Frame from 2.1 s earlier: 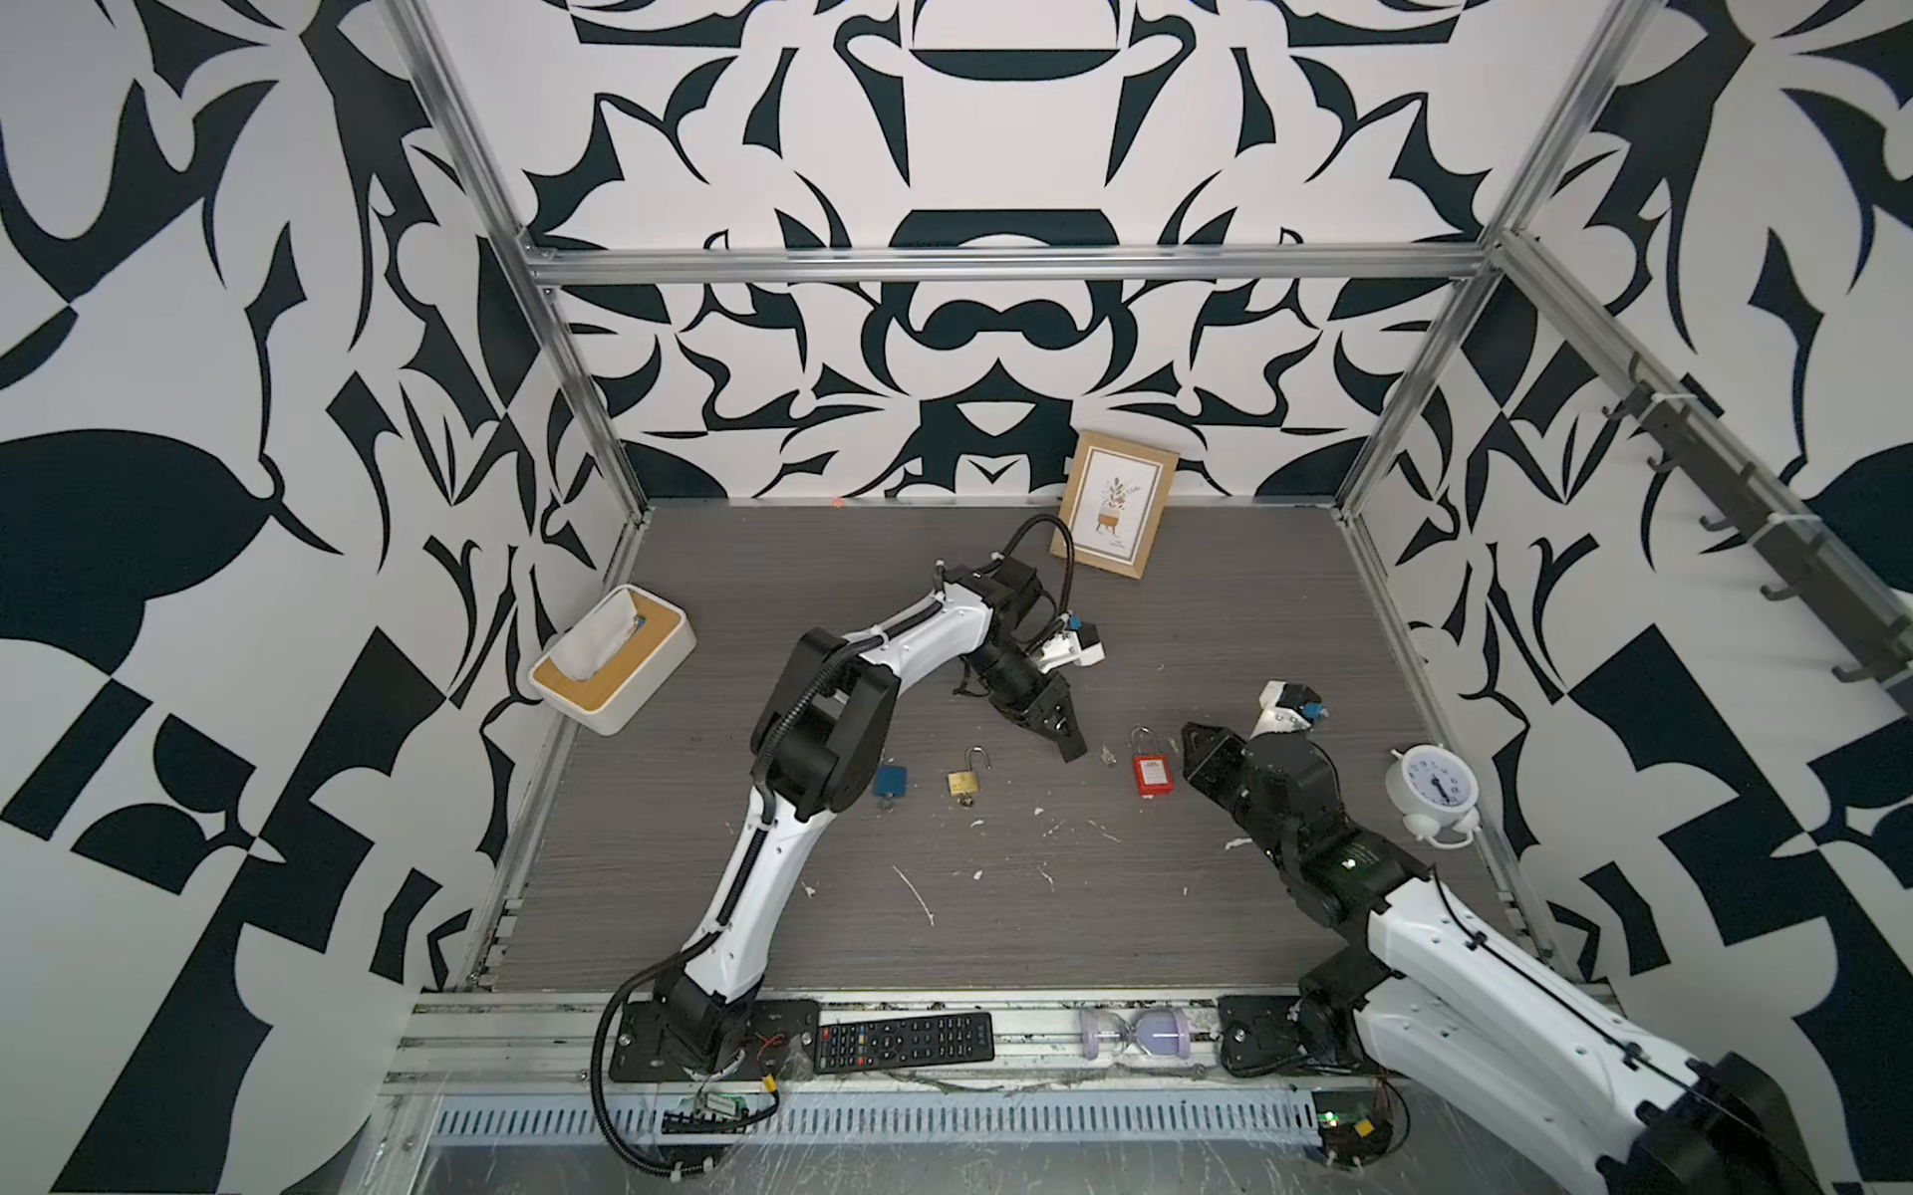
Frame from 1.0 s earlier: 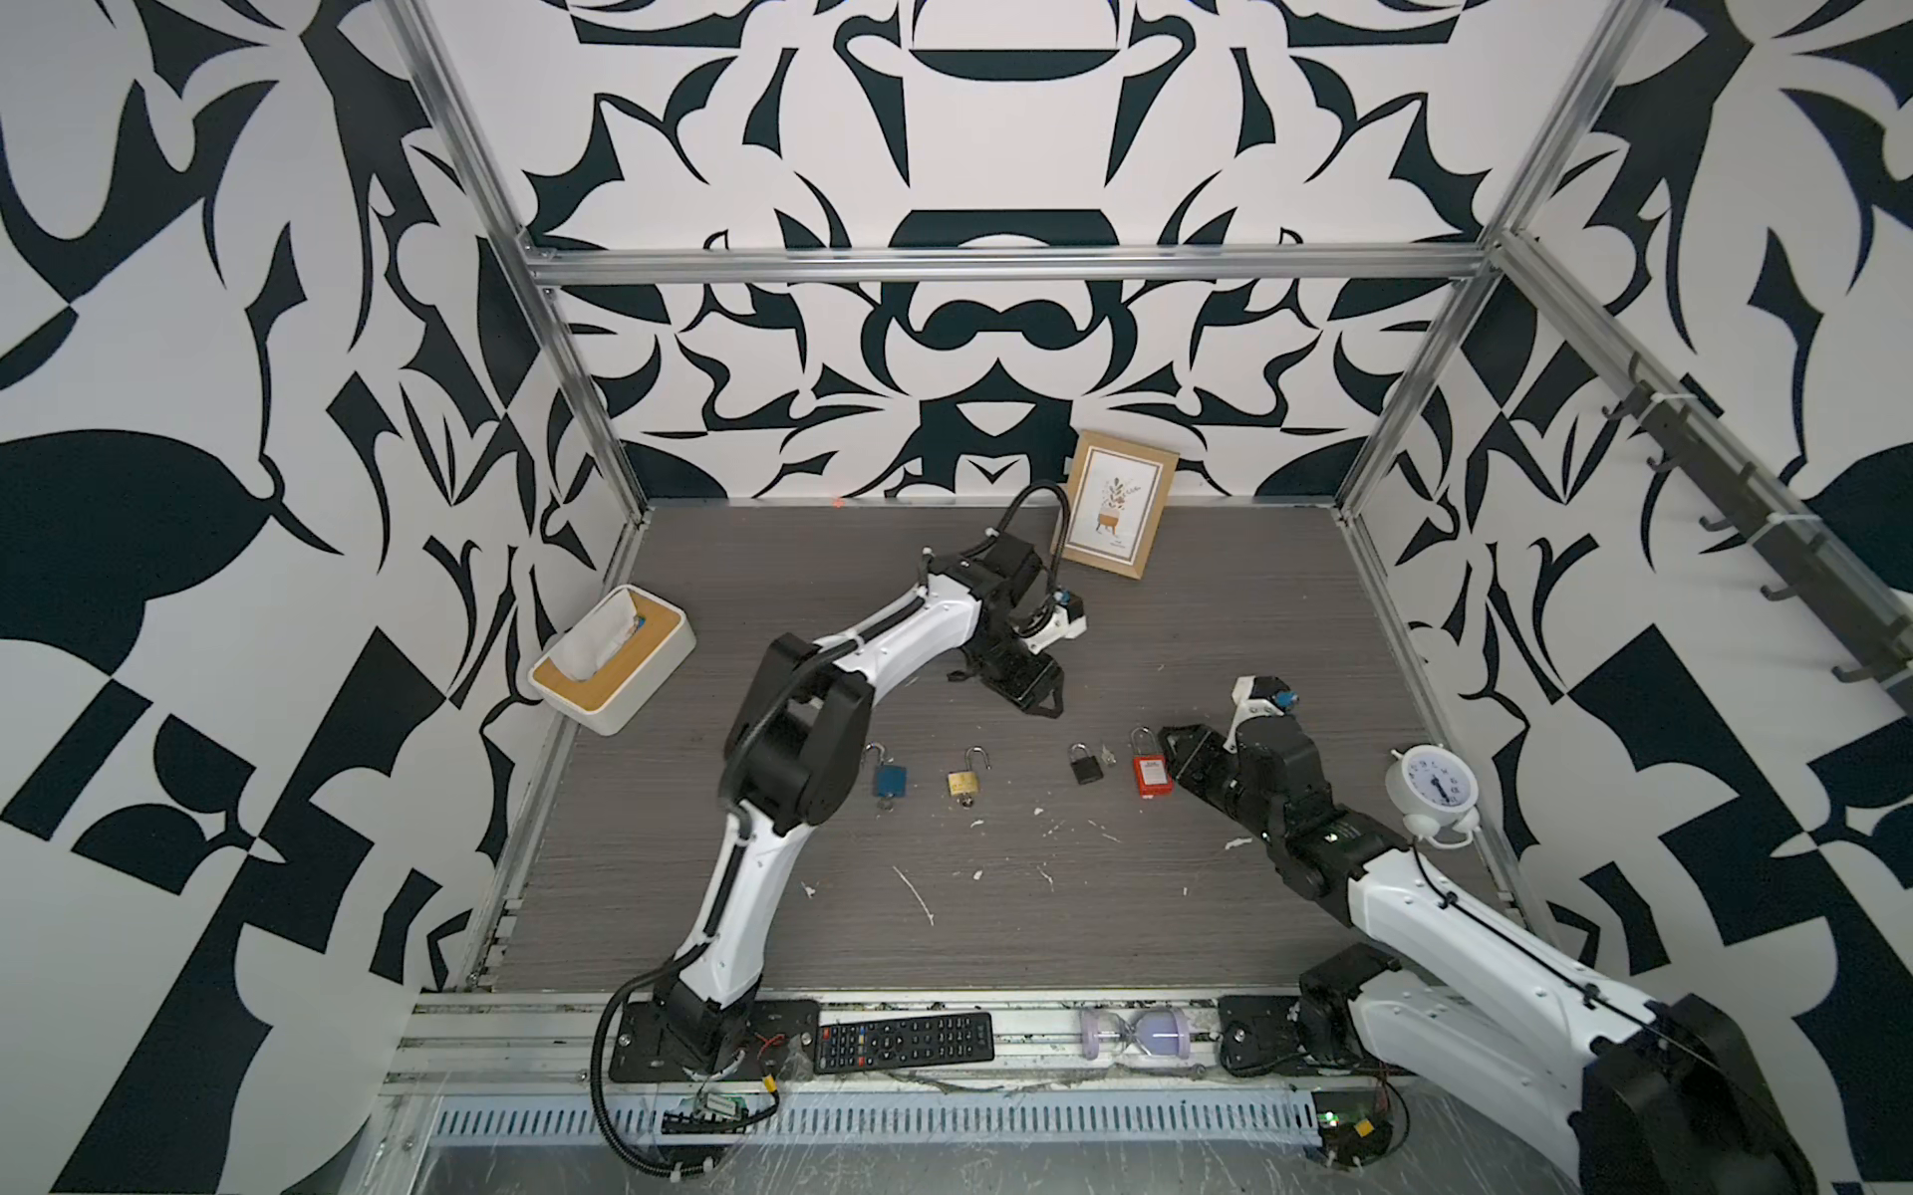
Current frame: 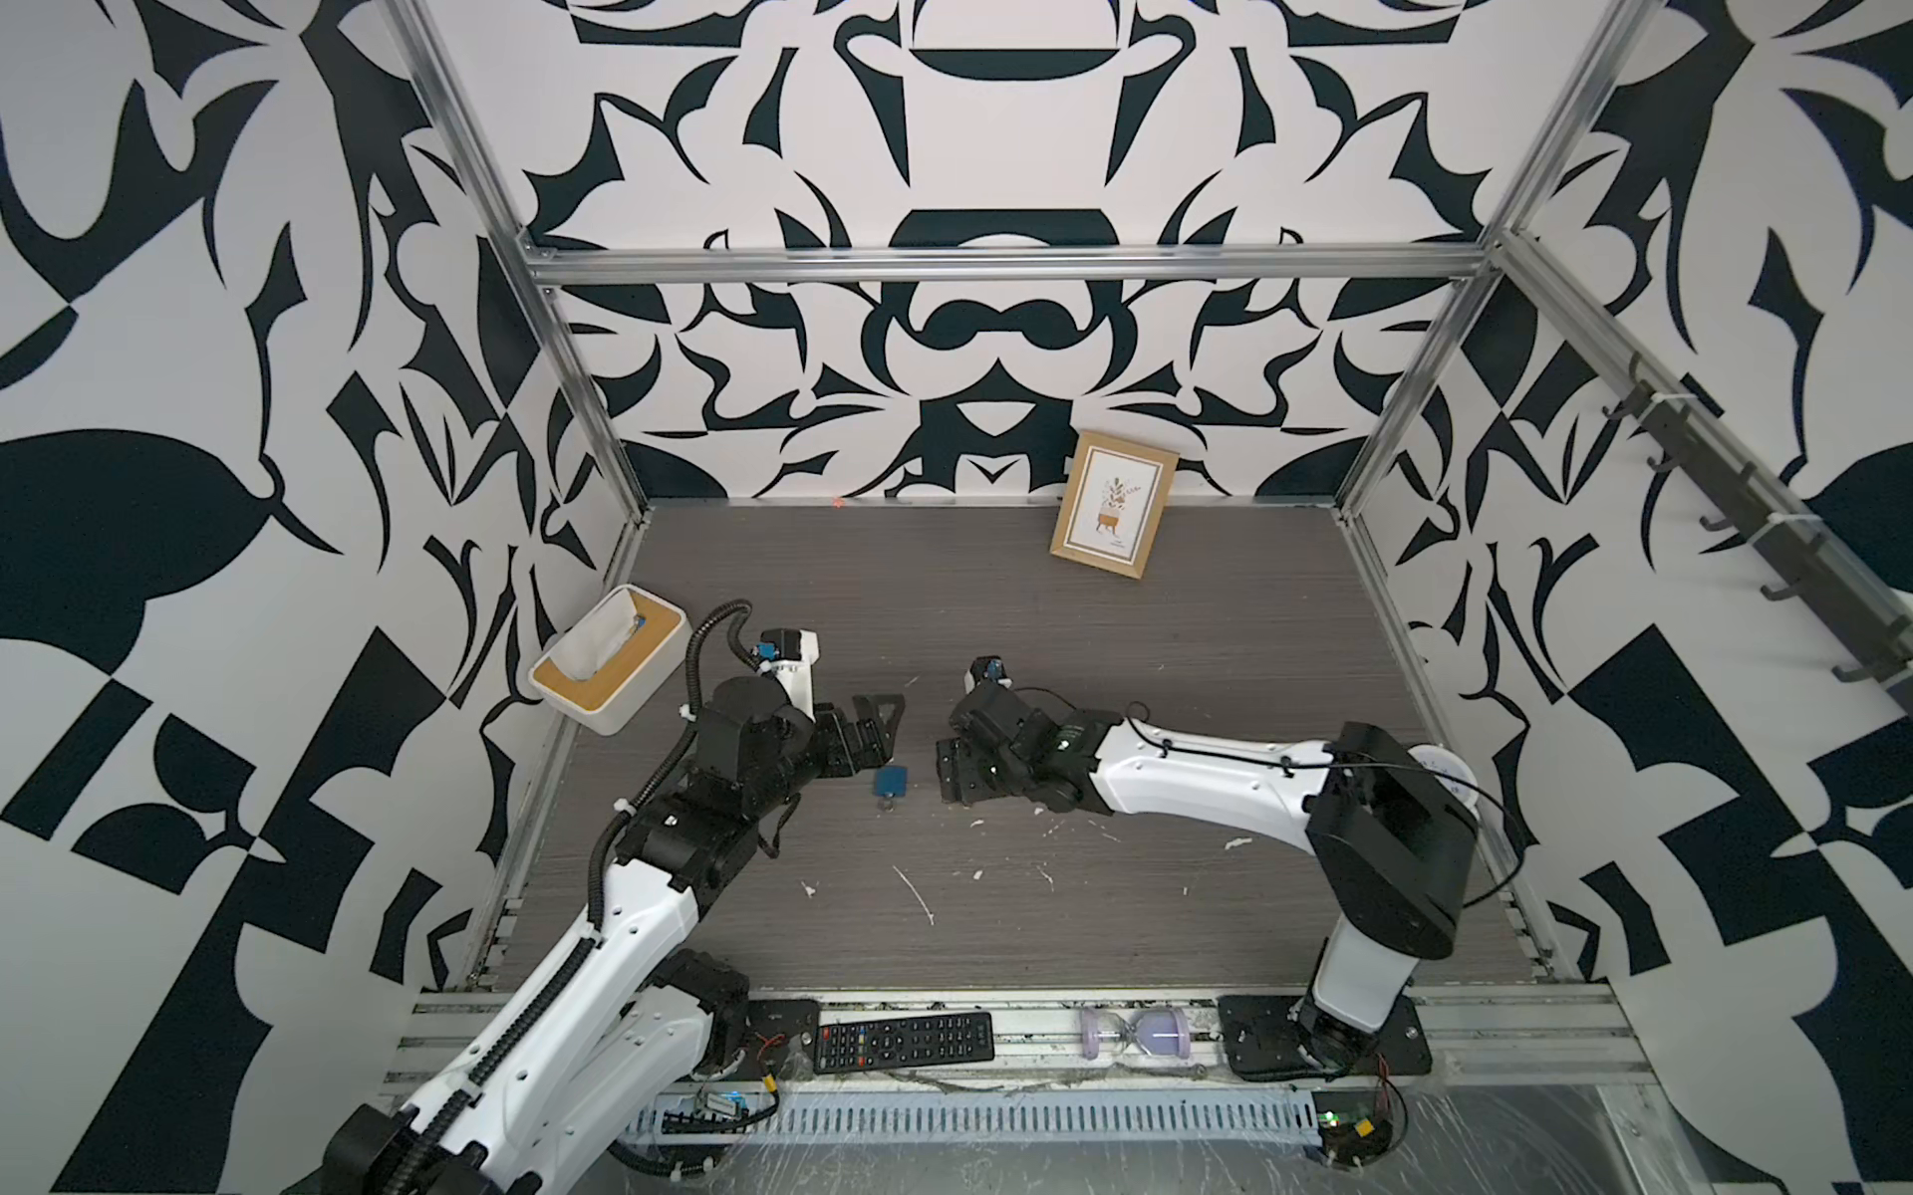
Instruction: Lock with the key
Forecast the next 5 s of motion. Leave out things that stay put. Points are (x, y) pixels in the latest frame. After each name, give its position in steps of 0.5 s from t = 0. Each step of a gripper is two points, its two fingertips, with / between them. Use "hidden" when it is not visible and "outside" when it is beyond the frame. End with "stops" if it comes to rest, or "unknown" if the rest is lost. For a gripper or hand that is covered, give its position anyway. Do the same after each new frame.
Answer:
robot's left gripper: (835, 709)/(902, 702) (843, 740)/(903, 728) (850, 739)/(907, 726) (856, 741)/(911, 727) (858, 745)/(913, 730) (859, 745)/(912, 731) (866, 749)/(916, 734) (889, 751)/(931, 733) (943, 737)/(975, 721) (967, 732)/(989, 721) (980, 728)/(989, 723)
robot's right gripper: (941, 765)/(1004, 755) (941, 773)/(984, 762) (948, 784)/(984, 774) (950, 788)/(984, 778) (949, 792)/(983, 779) (946, 790)/(975, 779) (956, 791)/(979, 779) (996, 789)/(1016, 771) (979, 782)/(997, 762) stops

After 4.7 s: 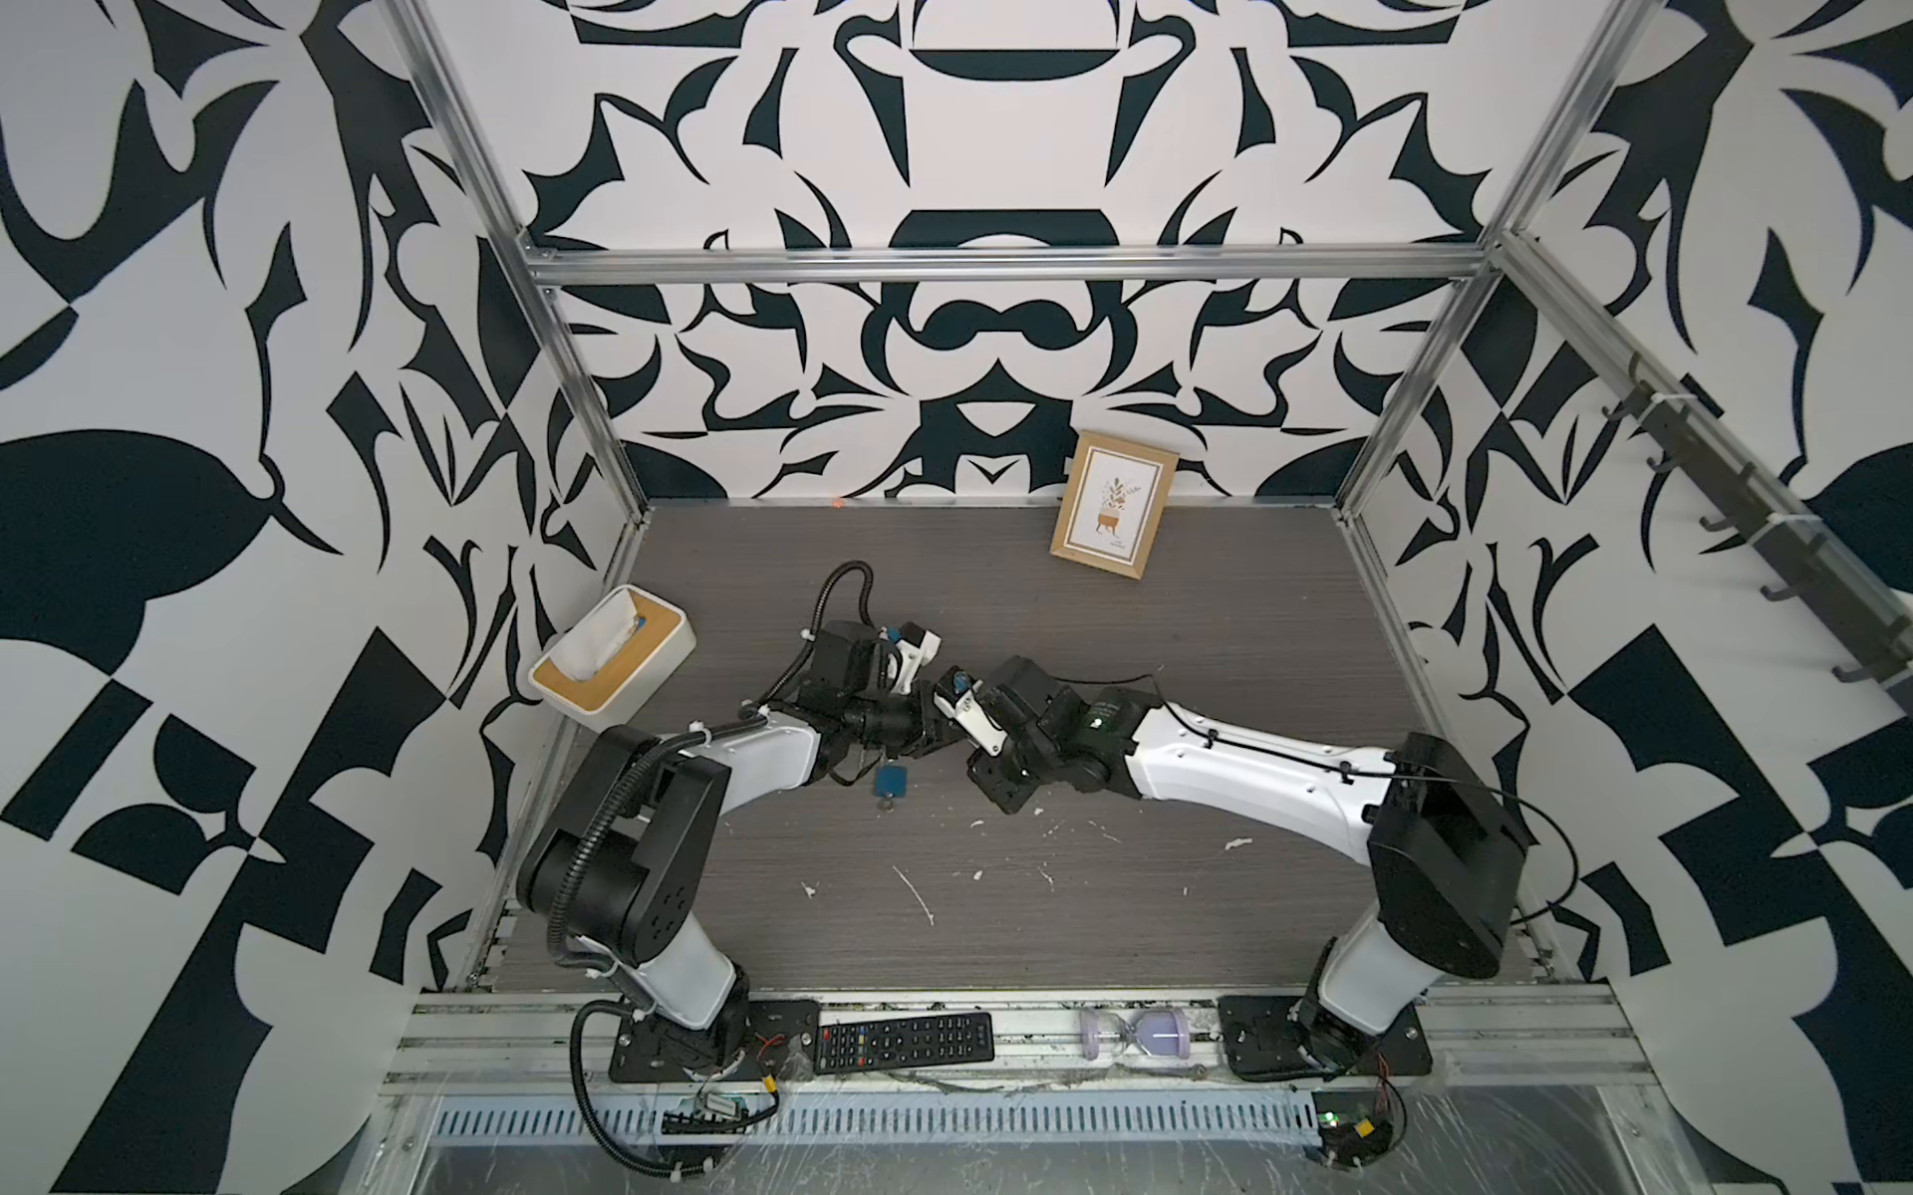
brass padlock: hidden hidden hidden (990, 706) (994, 669) (998, 663) (996, 661) (998, 657) (1013, 657) (1042, 707) (1049, 699)
small silver key: hidden hidden hidden (1007, 726) (1012, 688) hidden hidden hidden hidden hidden hidden
robot's left gripper: (974, 728)/(989, 720) (984, 732)/(990, 728) (991, 728)/(994, 726) (991, 680)/(994, 679) (986, 641)/(988, 639) (986, 634)/(988, 633) (986, 640)/(988, 638) (988, 642)/(989, 640) (984, 669)/(1000, 645) (950, 690)/(977, 679) (970, 704)/(985, 697)
robot's right gripper: (972, 776)/(990, 756) (973, 775)/(991, 755) (972, 767)/(1006, 735) (1056, 674)/(1085, 690) (1031, 658)/(1035, 692) (1001, 656)/(997, 685) (1000, 658)/(996, 675) (1008, 651)/(1005, 659) (1014, 657)/(1013, 662) (1060, 704)/(1061, 705) (1060, 699)/(1060, 699)

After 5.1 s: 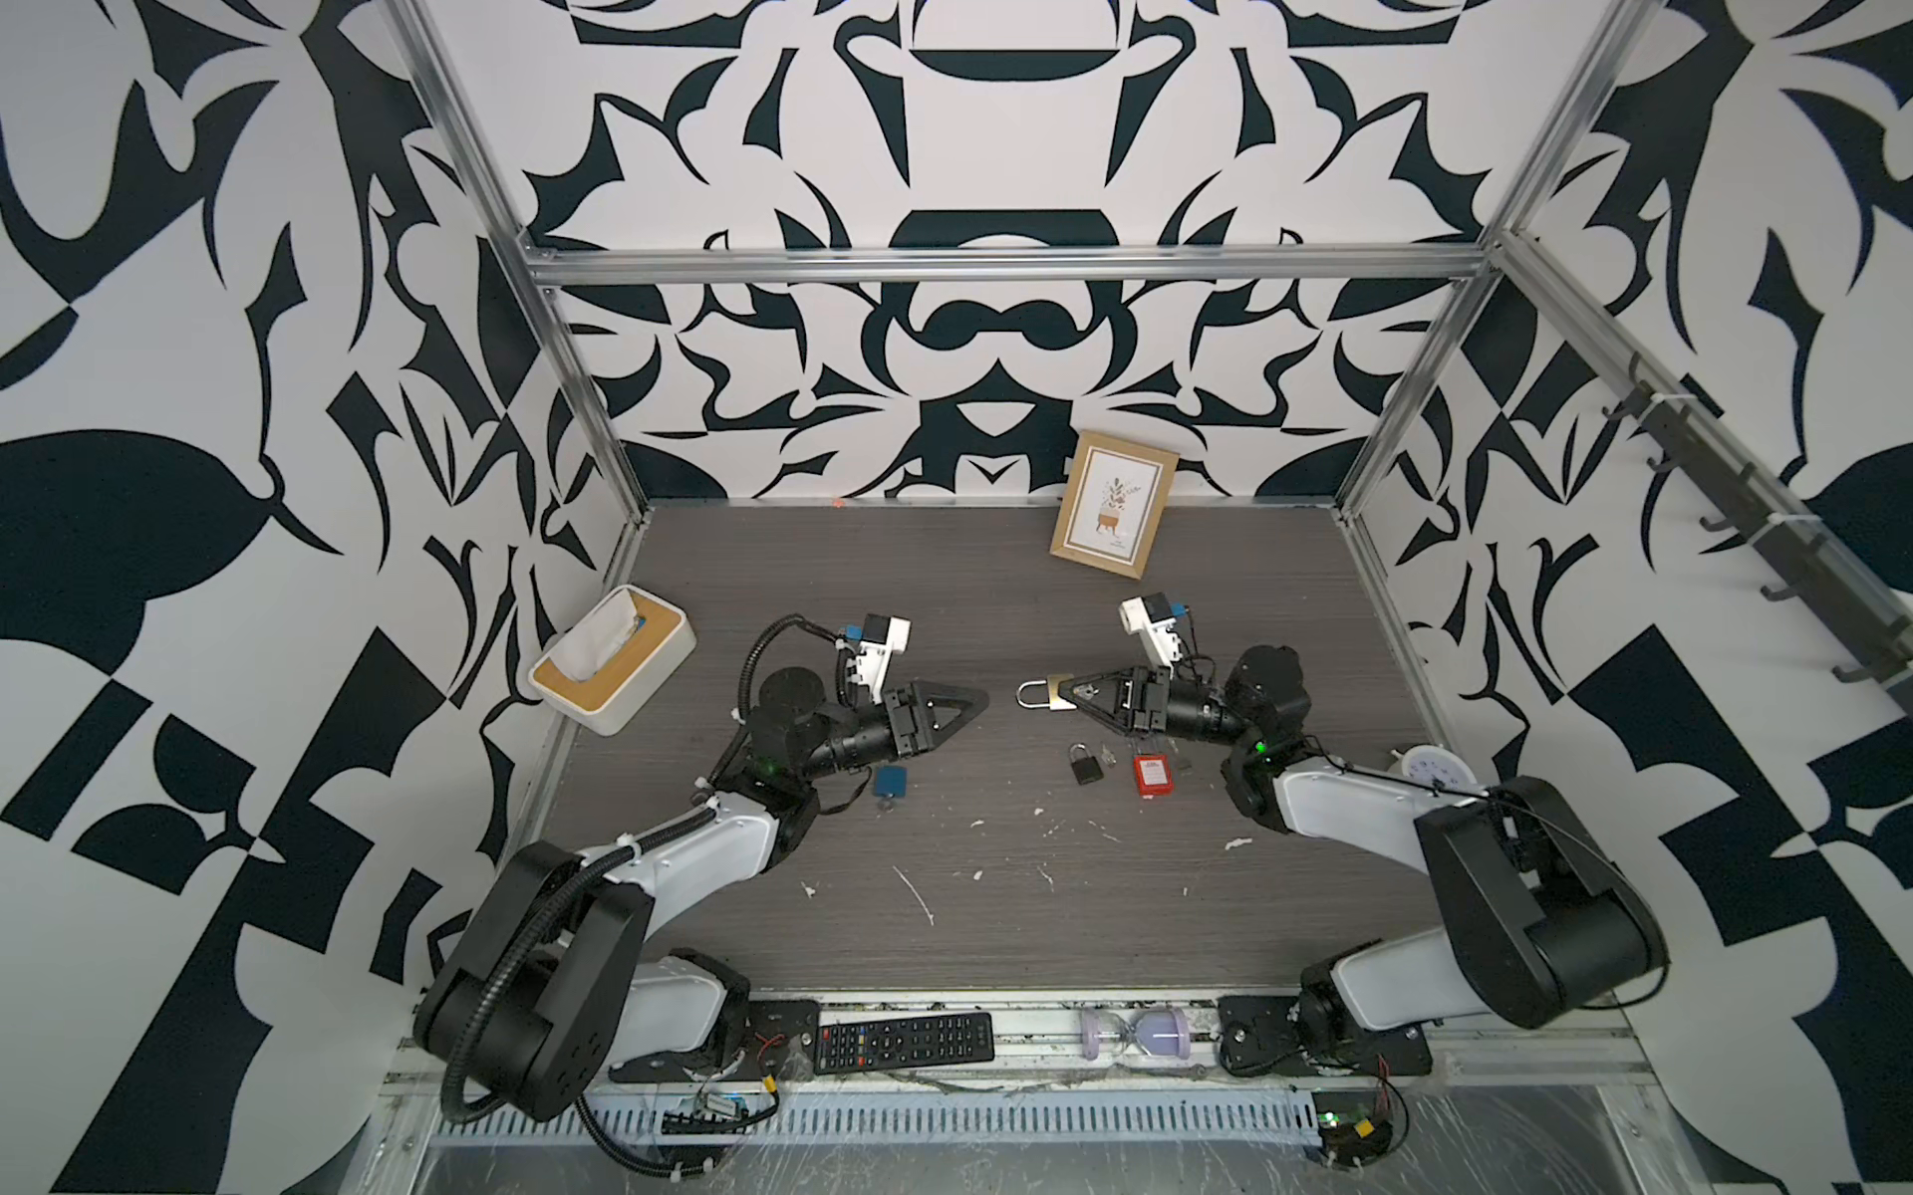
robot's left gripper: (974, 707)/(987, 699) (994, 705)/(999, 697) (1008, 697)/(1011, 691) (1025, 701)/(1027, 699) (1027, 701)/(1028, 700) (1030, 706)/(1031, 704) (1032, 707)/(1033, 706) (1029, 706)/(1030, 705) (1024, 706)/(1026, 704) (1017, 699)/(1026, 690) (1023, 690)/(1027, 685)

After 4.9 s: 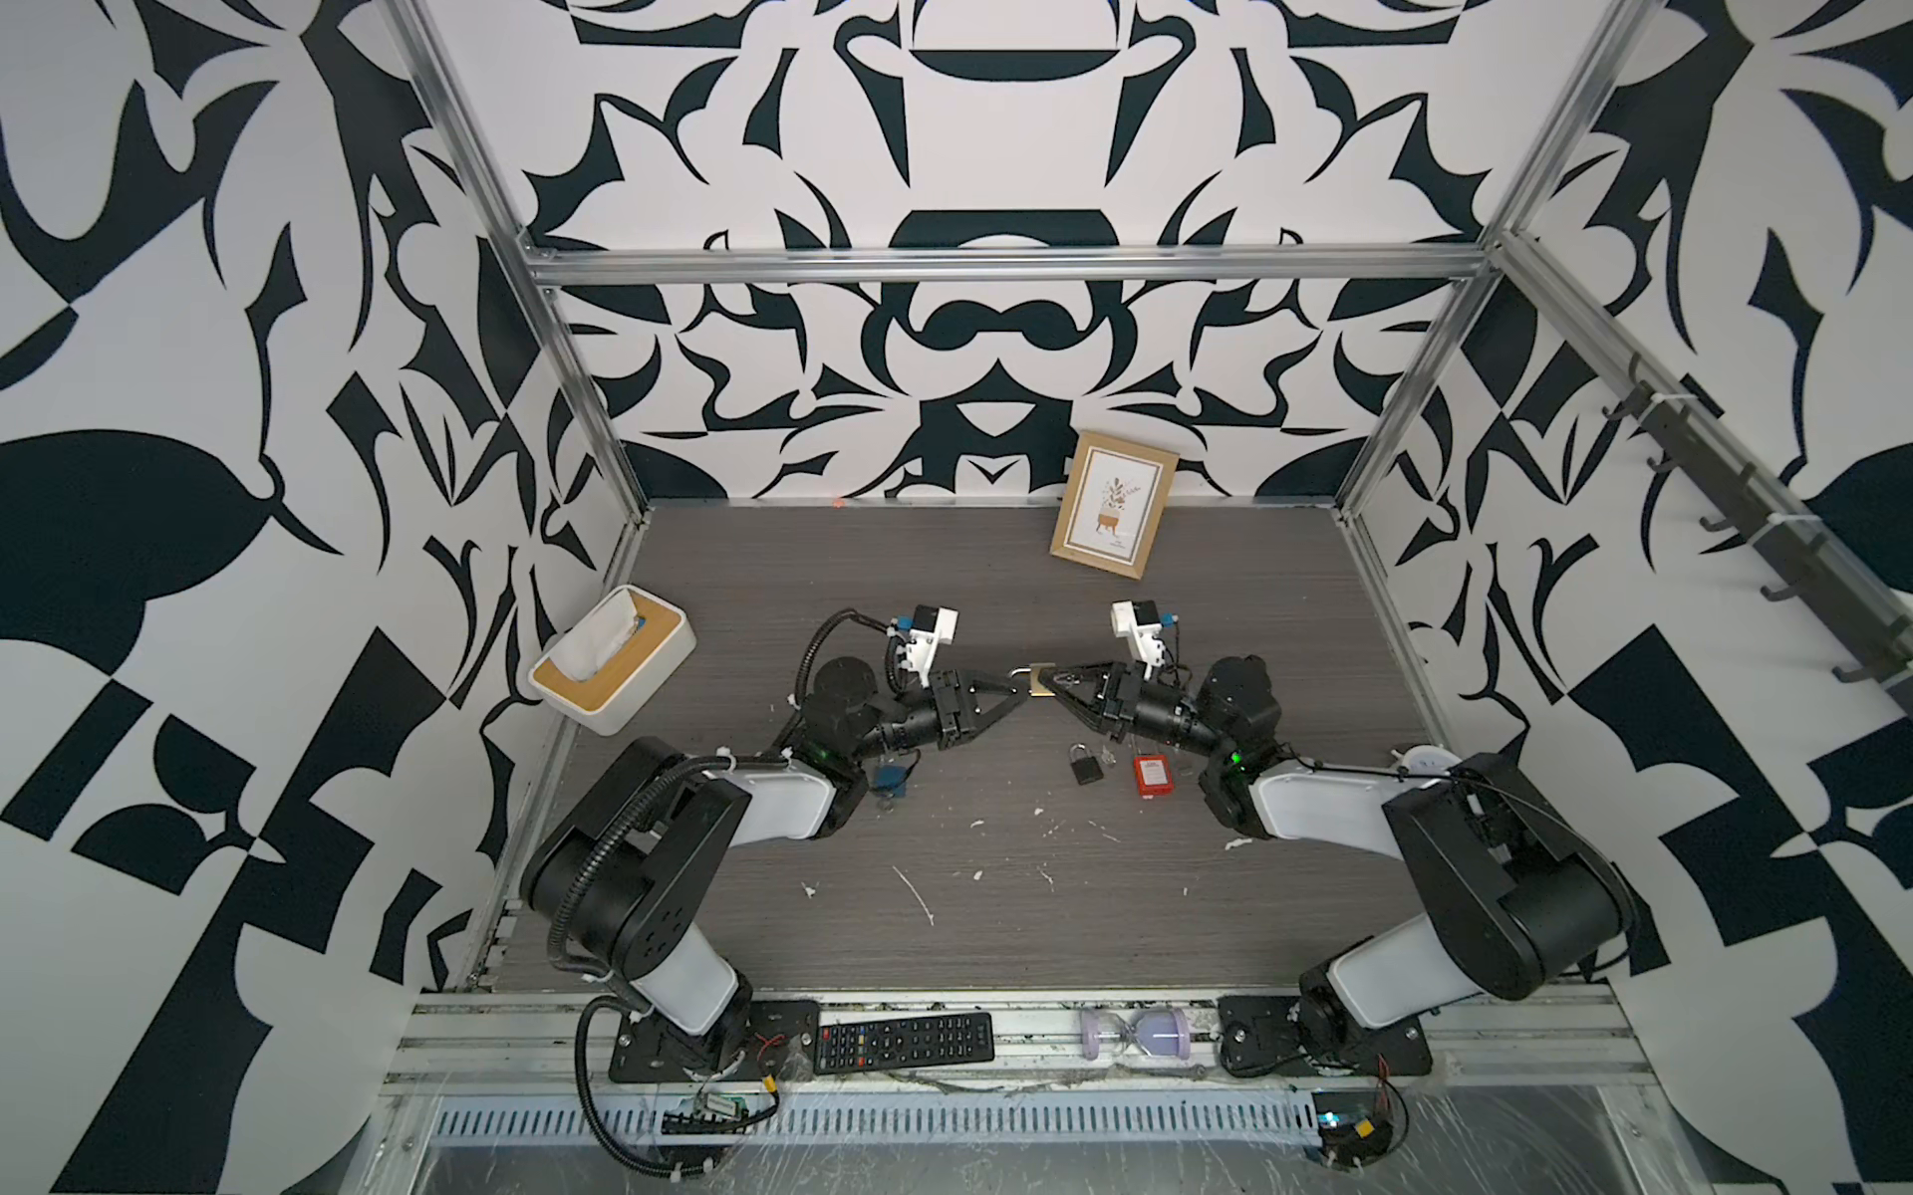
robot's right gripper: (1040, 676)/(1040, 679) (1043, 682)/(1042, 685) (1039, 687)/(1038, 690) (1086, 666)/(1086, 683) (1117, 690)/(1119, 697) (1101, 693)/(1101, 698) (1079, 705)/(1080, 708) stops

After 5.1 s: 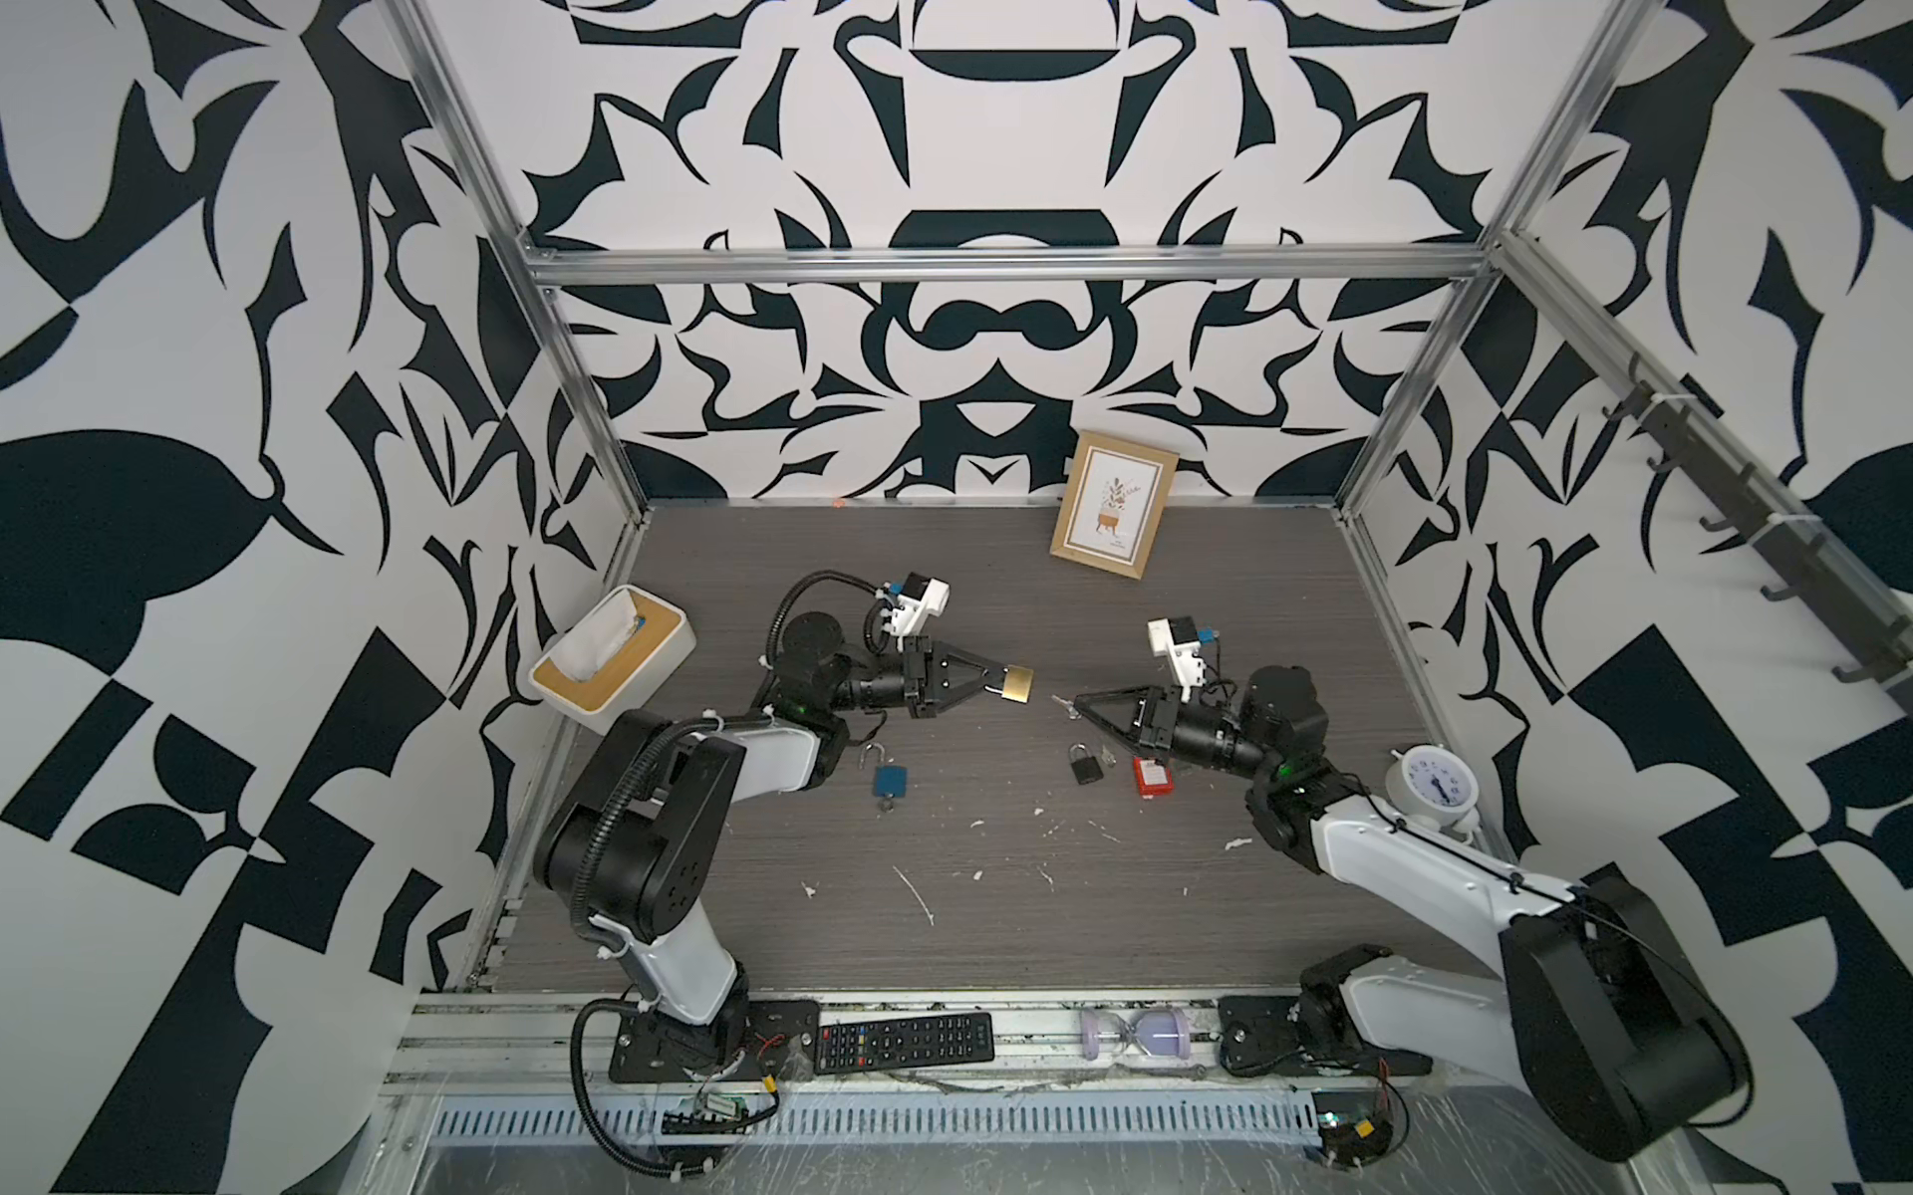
brass padlock: (1007, 684) (994, 693) (986, 709) (980, 717) (981, 717) (992, 728) (1027, 747) (1035, 738) (1040, 741) (1035, 754) (1031, 762)
robot's left gripper: (1001, 672)/(1001, 670) (987, 674)/(988, 673) (978, 700)/(980, 699) (974, 708)/(976, 707) (974, 708)/(976, 707) (986, 715)/(987, 715) (1023, 734)/(1024, 733) (1032, 724)/(1033, 724) (1038, 727)/(1039, 726) (1038, 724)/(1044, 719) (936, 676)/(980, 656)
robot's right gripper: (1078, 701)/(1078, 702) (1055, 730)/(1055, 730) (1038, 737)/(1038, 737) (1026, 753)/(1027, 754) (1024, 758)/(1031, 763) (1024, 714)/(1047, 726) (1064, 711)/(1072, 719) (1052, 729)/(1059, 737) (1042, 725)/(1044, 730) (1047, 728)/(1048, 730) (1003, 748)/(1008, 750)

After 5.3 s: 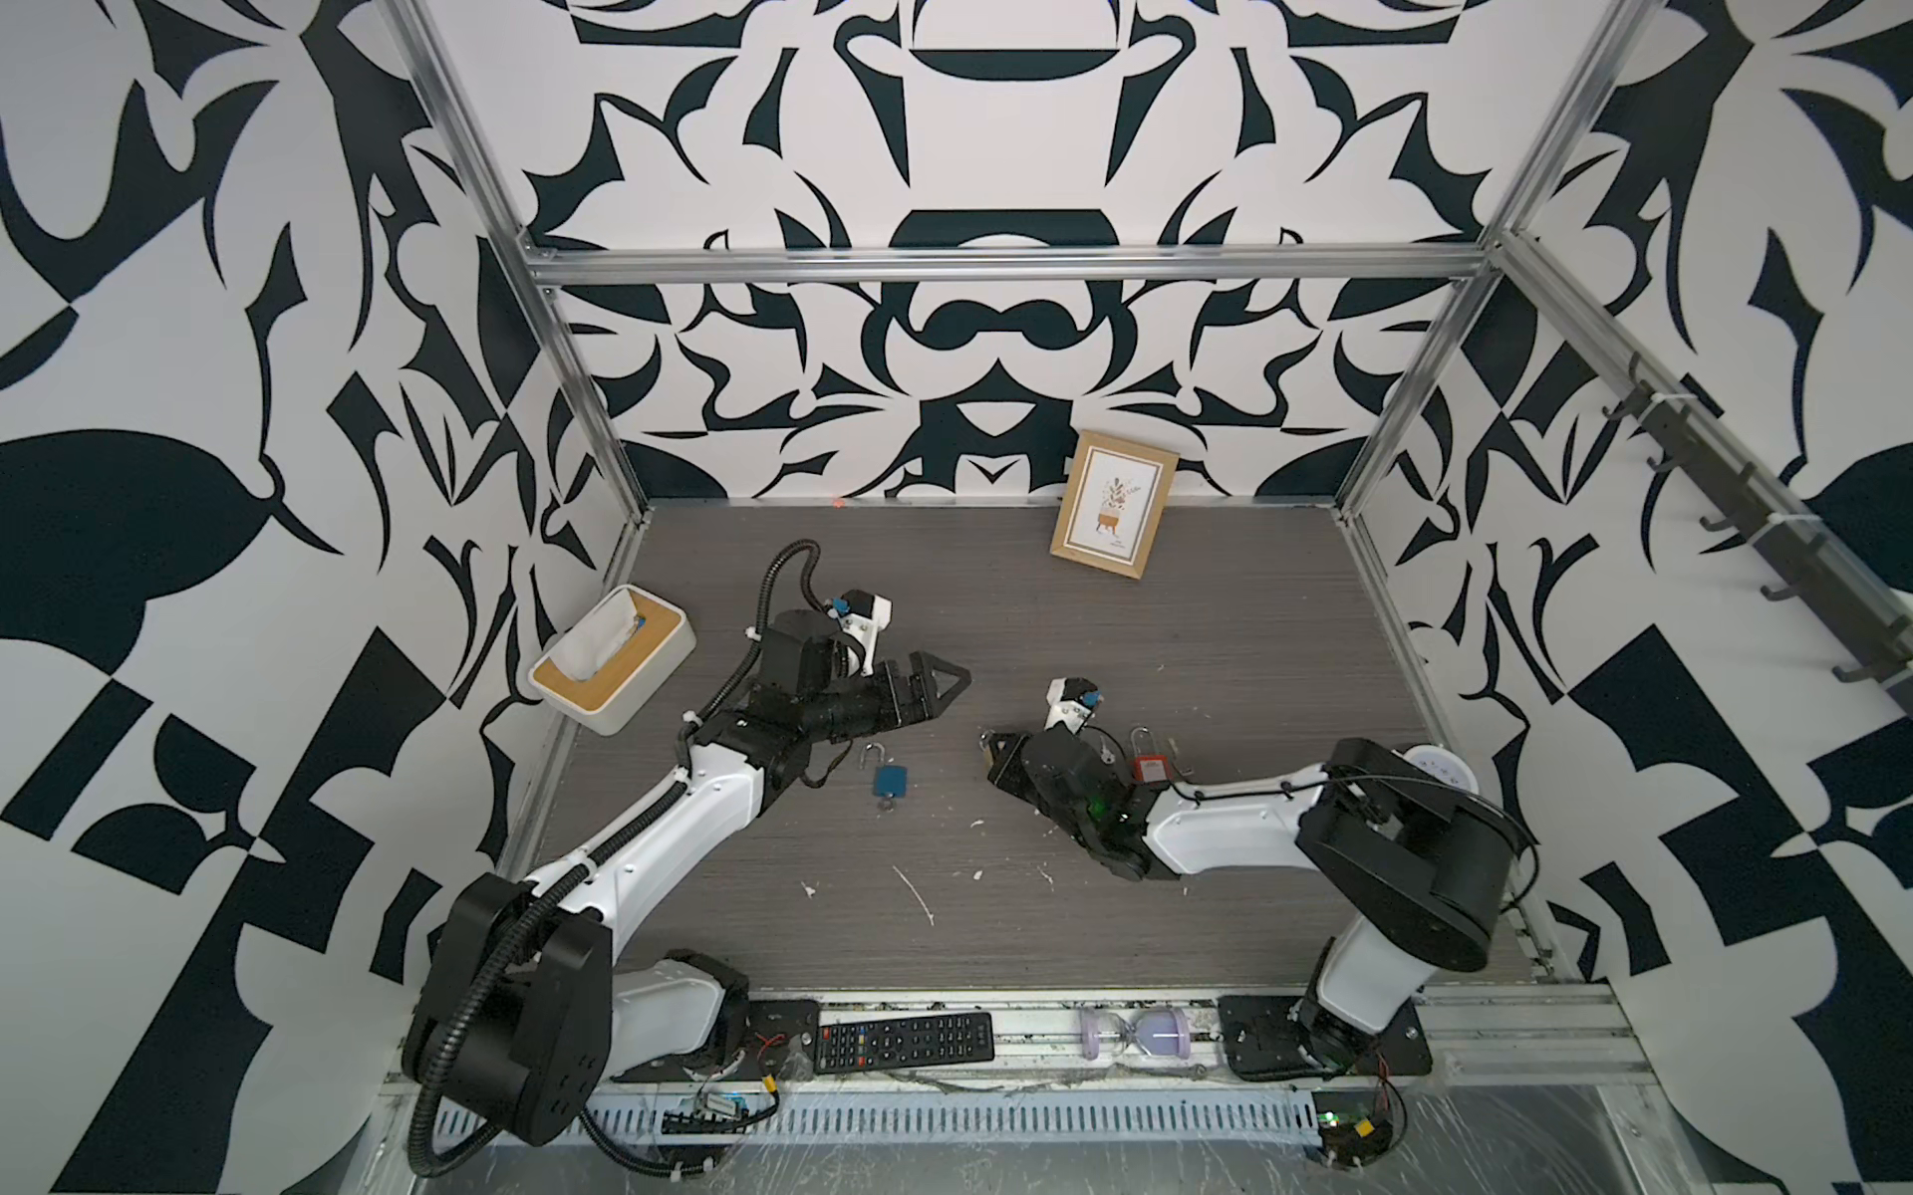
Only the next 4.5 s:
robot's left gripper: (919, 694)/(969, 679) (917, 701)/(967, 688) (907, 710)/(960, 696) (871, 731)/(934, 716) (856, 772)/(924, 767) (851, 771)/(920, 767) (856, 773)/(920, 770) (874, 783)/(918, 784) stops
robot's right gripper: (993, 739)/(999, 742) (986, 747)/(991, 750) (994, 756)/(1010, 766) (1002, 732)/(1024, 739) (1008, 754)/(1032, 754) (1011, 773)/(1034, 772) stops

